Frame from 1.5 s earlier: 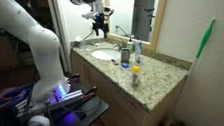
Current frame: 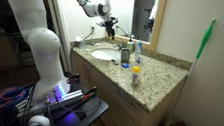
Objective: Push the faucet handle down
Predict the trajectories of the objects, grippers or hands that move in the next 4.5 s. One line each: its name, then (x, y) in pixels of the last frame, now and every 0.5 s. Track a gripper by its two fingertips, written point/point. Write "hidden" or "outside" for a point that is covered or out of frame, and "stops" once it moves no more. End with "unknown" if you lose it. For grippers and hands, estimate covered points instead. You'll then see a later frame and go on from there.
black robot gripper: (109, 36)/(113, 39) (111, 34)/(115, 36) (112, 31)/(117, 33) (115, 34)/(119, 37) (118, 37)/(121, 40) (121, 39)/(123, 40) (121, 40)/(122, 40) (120, 40)/(121, 41) (118, 42)/(119, 42) (118, 42)/(119, 43)

